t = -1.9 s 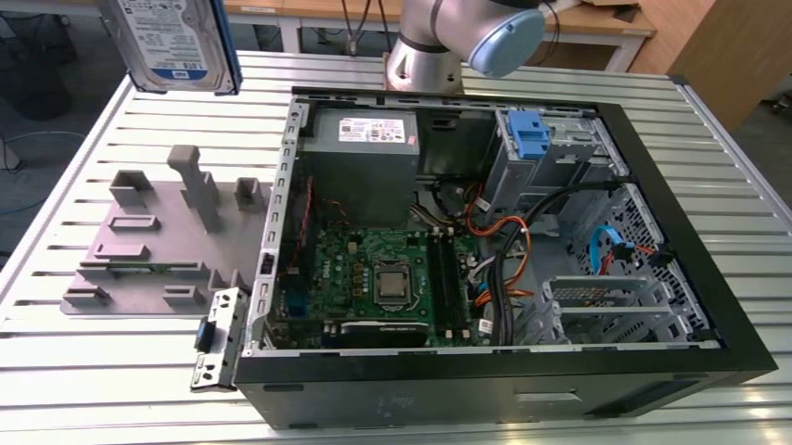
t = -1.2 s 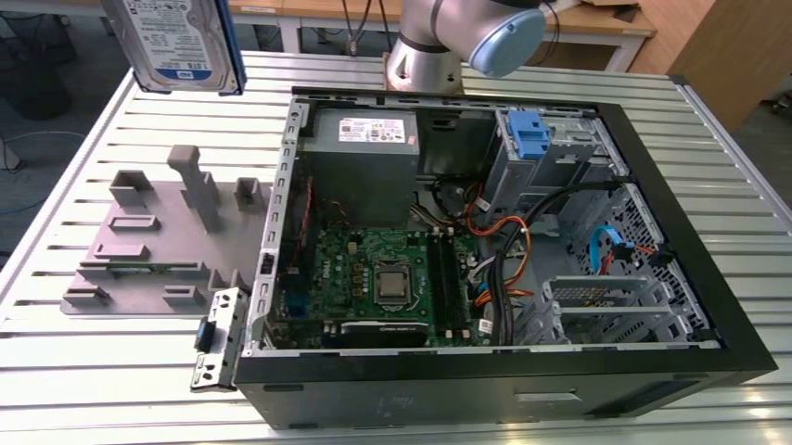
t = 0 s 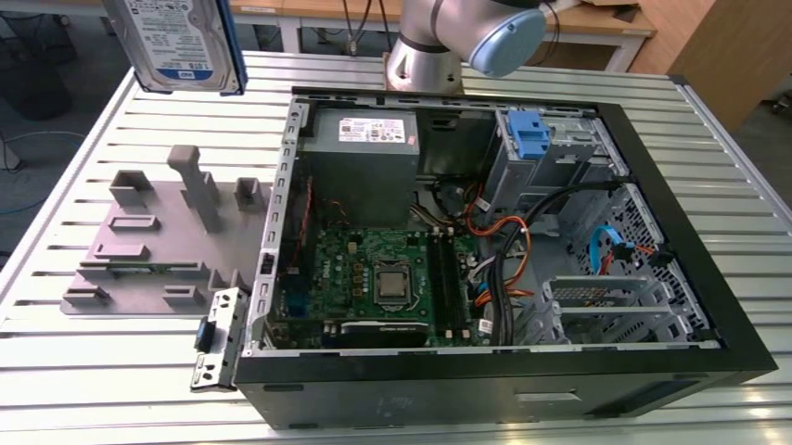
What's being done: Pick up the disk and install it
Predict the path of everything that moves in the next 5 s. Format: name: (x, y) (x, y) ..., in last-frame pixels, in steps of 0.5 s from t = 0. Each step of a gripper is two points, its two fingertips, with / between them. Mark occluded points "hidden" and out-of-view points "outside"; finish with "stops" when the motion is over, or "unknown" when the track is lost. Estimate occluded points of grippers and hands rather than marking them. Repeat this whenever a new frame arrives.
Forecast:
hard disk in blue caddy: (171, 25) (177, 25) (187, 25) (199, 26) (210, 26) (225, 27) (237, 28) (248, 28) (258, 28) (271, 29) (286, 29)

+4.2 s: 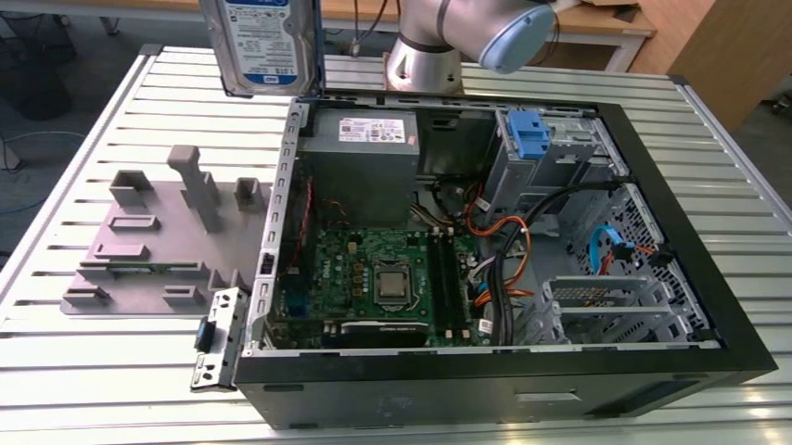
hard disk in blue caddy: (262, 28) (277, 29) (292, 30) (307, 30) (322, 31) (336, 31) (351, 32) (366, 33) (383, 34) (401, 34) (418, 36)
gripper: outside outside outside outside outside outside outside outside outside outside/(398, 1) outside/(418, 3)

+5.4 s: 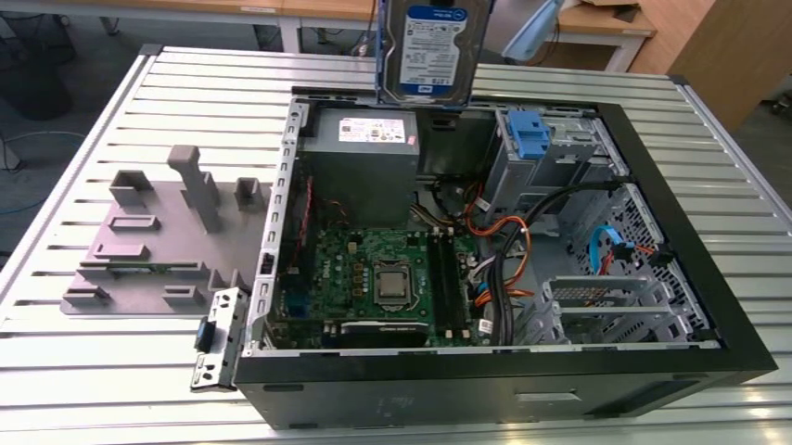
hard disk in blue caddy: (432, 37) (439, 38) (447, 39) (452, 40) (452, 42) (453, 44) (453, 45) (454, 47) stops
gripper: outside/(432, 4) outside/(449, 5) outside/(454, 6) outside/(454, 6) outside/(454, 8) outside/(455, 10) outside/(456, 12) (453, 0)/(456, 15) stops

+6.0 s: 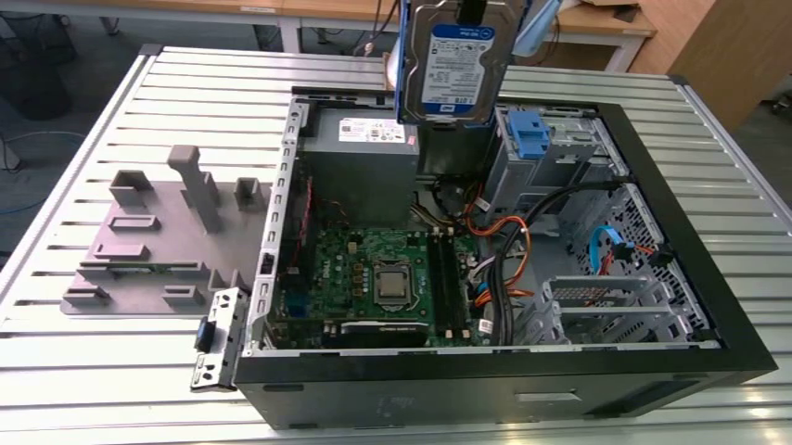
hard disk in blue caddy: (457, 57) (457, 60) (458, 62) (458, 65) (459, 67) (460, 69) stops
gripper: (455, 8)/(458, 23) (456, 12)/(459, 27) (457, 16)/(460, 31) (458, 19)/(461, 35) (458, 20)/(461, 35) (458, 21)/(462, 36) stops

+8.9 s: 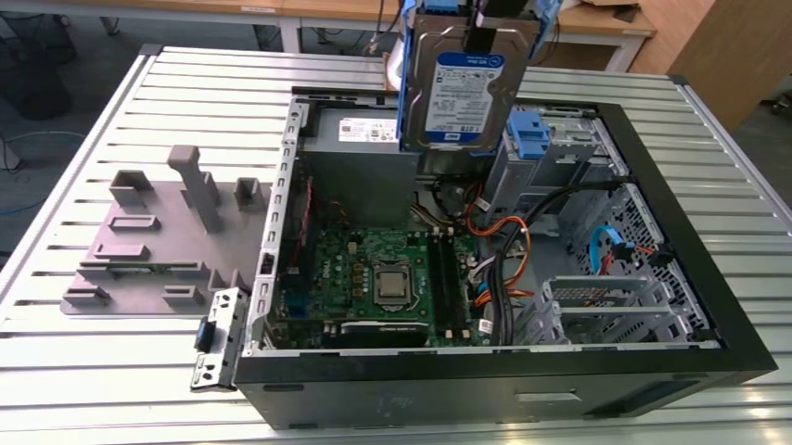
hard disk in blue caddy: (464, 83) (465, 85) (465, 87) (466, 89) (466, 92) (467, 95) (467, 97) (469, 102) (471, 108) (473, 116) (475, 122)
gripper: (462, 34)/(465, 51) (462, 37)/(466, 54) (462, 38)/(466, 55) (463, 39)/(467, 56) (463, 40)/(467, 58) (464, 43)/(468, 61) (465, 48)/(469, 66) (466, 53)/(470, 72) (468, 60)/(472, 79) (469, 67)/(474, 87) (471, 75)/(476, 95)

